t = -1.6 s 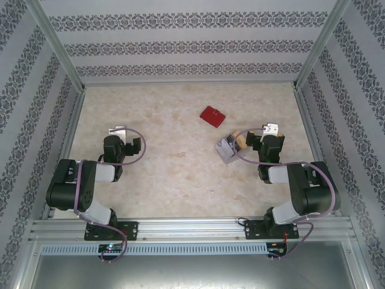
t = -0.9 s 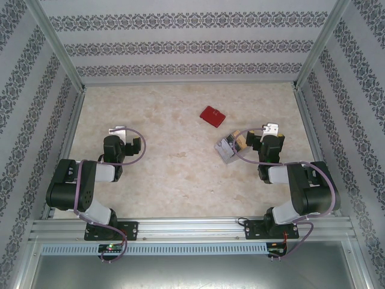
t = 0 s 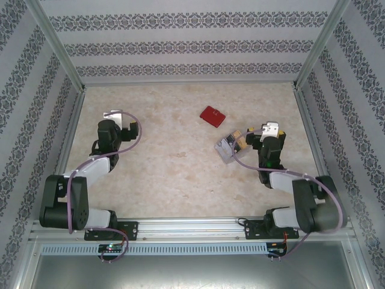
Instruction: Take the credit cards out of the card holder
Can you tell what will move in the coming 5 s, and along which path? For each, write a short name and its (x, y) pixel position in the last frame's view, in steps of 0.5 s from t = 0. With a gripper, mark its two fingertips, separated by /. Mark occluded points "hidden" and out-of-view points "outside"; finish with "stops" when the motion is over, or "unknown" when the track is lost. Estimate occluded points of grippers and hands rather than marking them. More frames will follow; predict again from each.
red card holder: (212, 116) (212, 116) (212, 116) (212, 116) (206, 124) (191, 143) (188, 151) (187, 153) (182, 160) stops
robot's left gripper: (112, 123)/(133, 123) (108, 121)/(129, 117) (113, 125)/(132, 118) (120, 129)/(138, 121) (126, 132)/(143, 123) (134, 134)/(150, 126) (149, 147)/(164, 138) (164, 162)/(176, 153) (168, 162)/(177, 155) (172, 163)/(179, 157) (176, 160)/(182, 154)
robot's right gripper: (254, 129)/(276, 131) (261, 112)/(283, 119) (234, 110)/(254, 117) (210, 106)/(226, 111) (198, 109)/(213, 113) (178, 136)/(193, 137) (187, 136)/(201, 139) (188, 148)/(198, 150) (184, 154)/(192, 156) (190, 157)/(195, 159) (190, 159)/(194, 160)

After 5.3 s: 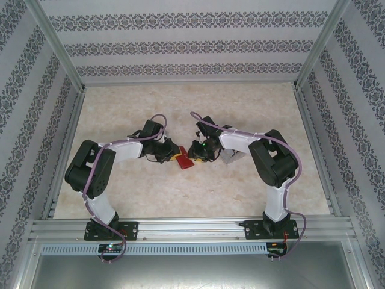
red card holder: (183, 158) (174, 157) (165, 157) (167, 157) (169, 158) (182, 159) (188, 160) (191, 161) (195, 162) (195, 163) (191, 162)
robot's left gripper: (179, 156)/(180, 154) (158, 145)/(160, 145) (162, 151)/(173, 152) (147, 150)/(165, 147) (130, 158)/(150, 151) (134, 161)/(152, 151) (138, 165)/(155, 153) (139, 164)/(156, 152) (154, 168)/(170, 157) (172, 168)/(183, 161) (175, 166)/(184, 160)
robot's right gripper: (190, 158)/(195, 160) (194, 141)/(207, 145) (206, 141)/(220, 146) (185, 144)/(198, 146) (169, 149)/(181, 148) (189, 154)/(201, 153) (181, 149)/(193, 148) (193, 153)/(205, 151) (200, 159)/(210, 159) (198, 164)/(205, 165) (195, 159)/(202, 160)

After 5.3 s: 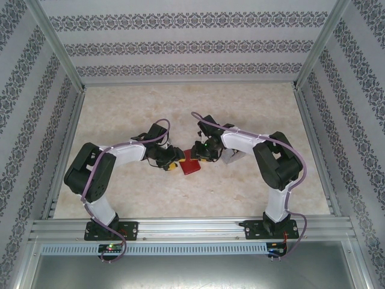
red card holder: (189, 162) (190, 161) (191, 160) (191, 159) (191, 158) (189, 158) (187, 159) (185, 159) (178, 159) (171, 158) (170, 156)
robot's left gripper: (177, 166)/(184, 160) (180, 166)/(185, 162) (184, 161)/(185, 161) (185, 159)/(185, 159) (184, 159)/(185, 159) (182, 159)/(182, 159) (177, 160)/(182, 157) (160, 155)/(173, 149) (142, 149)/(160, 140) (142, 154)/(159, 145) (141, 154)/(159, 144)
robot's right gripper: (193, 158)/(200, 160) (194, 158)/(200, 159) (195, 156)/(202, 158) (188, 156)/(196, 157) (191, 155)/(197, 156) (196, 154)/(196, 154) (197, 155)/(202, 155) (198, 156)/(199, 156) (185, 152)/(185, 152) (180, 153)/(180, 153) (177, 147)/(177, 147)

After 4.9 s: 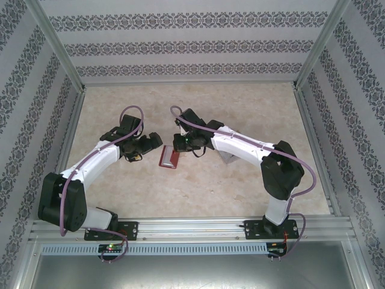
red card holder: (170, 157) (172, 155) (176, 155) stops
robot's left gripper: (141, 154)/(159, 144) (154, 156)/(168, 148) (163, 154)/(173, 148) (166, 156)/(176, 149) (165, 157)/(175, 149) (172, 156)/(180, 150) (183, 158)/(192, 151) (185, 156)/(191, 153) (186, 156)/(187, 155) (183, 153)/(184, 153) (186, 155)/(186, 155)
robot's right gripper: (176, 147)/(177, 147) (191, 149)/(192, 149) (198, 153)/(199, 153) (198, 155)/(199, 155) (198, 156)/(198, 156) (197, 156)/(198, 156) (197, 155)/(200, 155) (198, 148)/(201, 149) (190, 153)/(191, 153) (188, 152)/(188, 152) (187, 147)/(188, 147)

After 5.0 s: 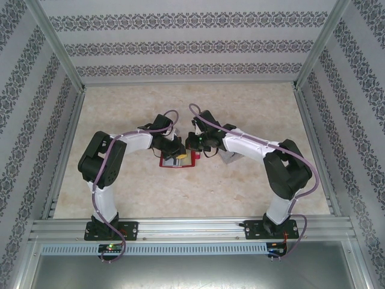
robot's left gripper: (186, 155)/(186, 155) (174, 148)/(174, 148) (166, 155)/(168, 154) (166, 156)/(167, 155) (167, 153)/(169, 153) (167, 154)/(169, 154) (168, 155)/(169, 154) (167, 155)/(169, 154) (166, 154)/(169, 152) (167, 157)/(169, 156) (170, 156)/(173, 155)
robot's right gripper: (187, 147)/(187, 147) (187, 153)/(187, 153) (180, 153)/(184, 154) (178, 155)/(181, 156) (177, 154)/(180, 155) (179, 155)/(181, 156) (178, 155)/(180, 156) (179, 154)/(179, 155) stops

